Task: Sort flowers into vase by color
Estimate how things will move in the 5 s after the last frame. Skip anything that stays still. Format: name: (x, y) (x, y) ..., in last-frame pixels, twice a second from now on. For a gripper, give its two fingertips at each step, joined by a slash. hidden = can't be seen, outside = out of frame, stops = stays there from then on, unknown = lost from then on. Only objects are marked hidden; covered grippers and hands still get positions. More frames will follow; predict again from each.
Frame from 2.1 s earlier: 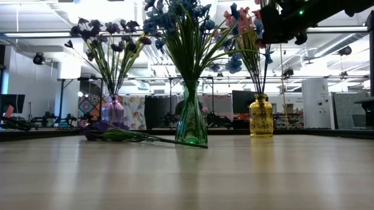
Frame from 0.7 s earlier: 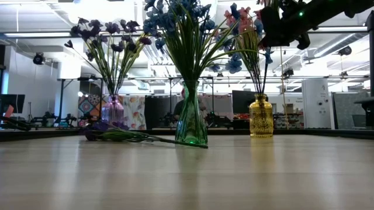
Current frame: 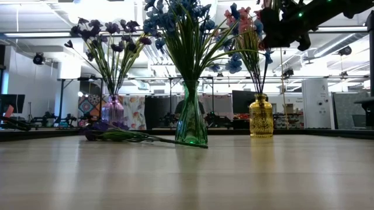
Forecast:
pink flower bunch: (269, 33) (268, 36) (267, 39) (265, 42) (263, 42) (263, 43) (262, 42) (261, 40) (262, 40) (264, 43) (265, 45)
robot's right gripper: (256, 52)/(256, 52) (255, 56)/(255, 56) (254, 58)/(254, 58) (254, 65)/(254, 65) (253, 62)/(253, 62) (252, 63)/(254, 64) (250, 62)/(256, 63) (249, 58)/(254, 59) (252, 59)/(252, 59) (255, 64)/(255, 64) (256, 66)/(256, 66)

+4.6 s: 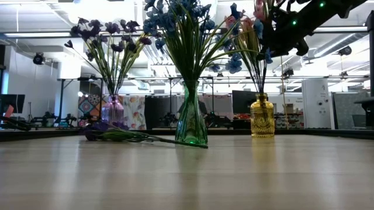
robot's right gripper: (255, 64)/(255, 64) (256, 67)/(256, 67) (253, 64)/(255, 64) (251, 60)/(259, 62) (254, 56)/(258, 57) (256, 57)/(256, 57) (256, 59)/(256, 59) (255, 70)/(255, 70) (255, 63)/(255, 63) stops

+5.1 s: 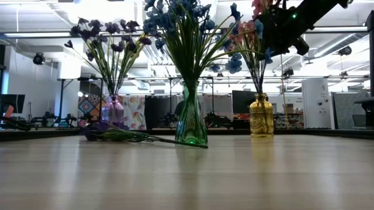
pink flower bunch: (264, 44) (264, 44) (264, 44) (264, 44) (264, 43) (265, 43) (262, 45) (260, 48) (261, 53) stops
yellow glass vase: (261, 117) (260, 117) (261, 117) (262, 117) (262, 117) (263, 117) (262, 117) (263, 117) (266, 117) stops
robot's right gripper: (255, 64)/(256, 65) (255, 64)/(256, 64) (255, 64)/(255, 64) (257, 63)/(257, 63) (257, 60)/(257, 60) (257, 60)/(257, 60) (257, 65)/(257, 65) (254, 74)/(255, 74) (254, 81)/(254, 81) (254, 80)/(255, 79) (250, 80)/(256, 79)

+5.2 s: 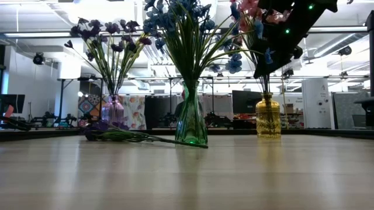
robot's left gripper: outside outside outside outside (112, 11)/outside (118, 53)/(112, 47) (120, 81)/(116, 78) (129, 101)/(128, 106) (144, 127)/(142, 135) (143, 138)/(141, 146) (142, 140)/(139, 145)
robot's right gripper: (253, 82)/(260, 80) (255, 82)/(262, 80) (257, 78)/(264, 77) (256, 73)/(262, 73) (258, 71)/(262, 73) (260, 69)/(263, 71) (260, 69)/(264, 71) (263, 69)/(266, 72) (264, 70)/(266, 72) (271, 73)/(273, 76) (280, 73)/(281, 79)

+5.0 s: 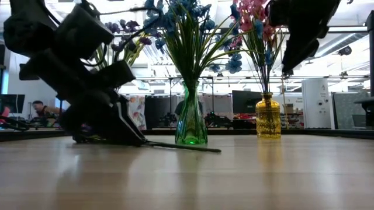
purple flower bunch: (132, 138) (133, 139) (133, 139) (133, 139) (133, 139) (140, 140) (159, 143) (167, 144) (167, 144) (164, 140) (167, 96)
robot's left gripper: (142, 140)/(139, 145) (148, 128)/(144, 130) (103, 115)/(93, 117) (73, 25)/(58, 10) outside outside outside outside outside outside outside
robot's right gripper: (280, 73)/(281, 79) (298, 64)/(296, 75) (266, 56)/(261, 68) (208, 98)/(213, 101) (170, 132)/(181, 128) (166, 163)/(173, 158) (256, 161)/(255, 159) (228, 122)/(222, 118) (171, 155)/(178, 145) (174, 165)/(178, 160) (206, 114)/(206, 114)

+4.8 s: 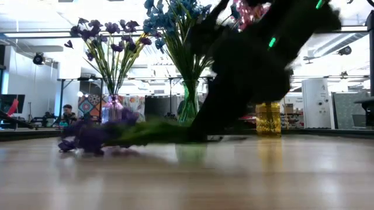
purple flower bunch: (161, 134) (177, 39) hidden hidden hidden hidden hidden hidden hidden hidden hidden
robot's right gripper: (185, 152)/(185, 151) (243, 40)/(242, 42) outside outside outside outside outside outside outside outside outside

